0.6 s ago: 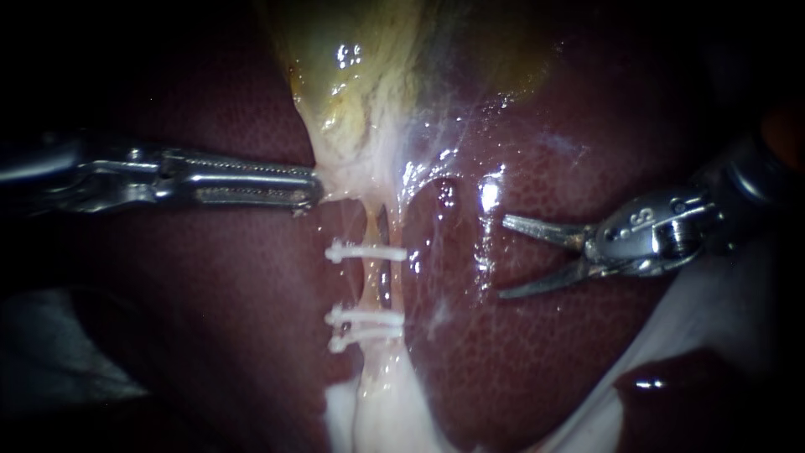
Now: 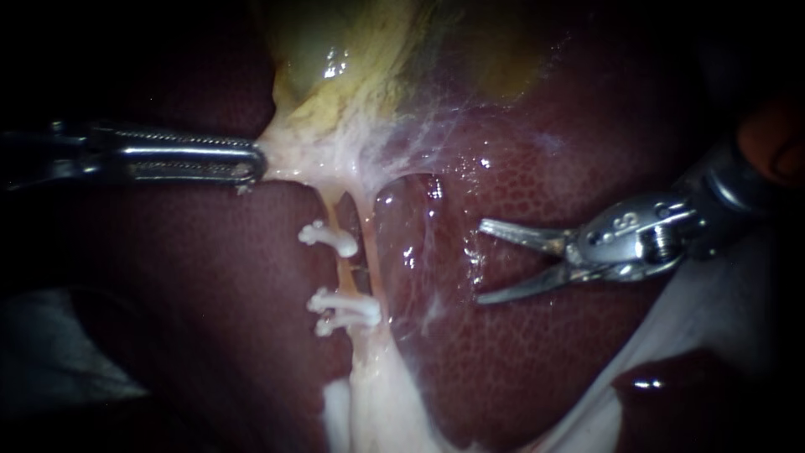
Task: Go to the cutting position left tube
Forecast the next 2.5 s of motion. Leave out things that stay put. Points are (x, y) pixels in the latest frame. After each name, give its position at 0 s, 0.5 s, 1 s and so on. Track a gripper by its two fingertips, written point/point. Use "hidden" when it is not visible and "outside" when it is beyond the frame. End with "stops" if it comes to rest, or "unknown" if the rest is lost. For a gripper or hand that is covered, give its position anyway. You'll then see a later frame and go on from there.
right gripper: (481, 225)/(475, 299) (387, 268)/(384, 340) (355, 263)/(348, 330) (321, 263)/(317, 327) (287, 264)/(286, 325) (260, 264)/(260, 323)

